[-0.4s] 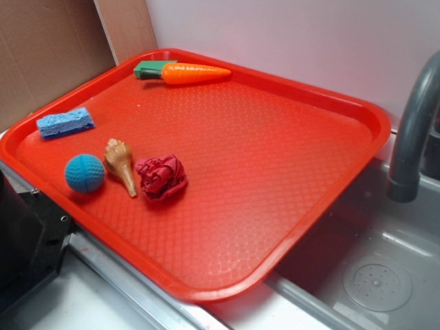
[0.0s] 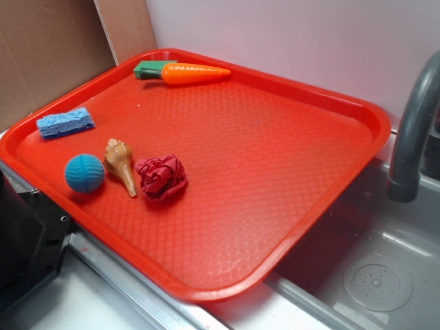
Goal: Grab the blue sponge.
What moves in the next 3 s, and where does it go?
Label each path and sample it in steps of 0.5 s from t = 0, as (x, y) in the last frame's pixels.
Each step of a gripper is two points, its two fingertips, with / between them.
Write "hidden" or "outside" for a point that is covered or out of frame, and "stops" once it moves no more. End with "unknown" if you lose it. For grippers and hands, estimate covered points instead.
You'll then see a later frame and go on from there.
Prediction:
blue sponge: (65, 123) (65, 123) (65, 123) (66, 123) (66, 124) (67, 113) (64, 50)
robot's right gripper: outside (14, 31)/(34, 42) (24, 66)/(34, 88) (33, 83)/(39, 107) (79, 115)/(83, 139) (93, 122)/(98, 137) (83, 59)/(92, 73)

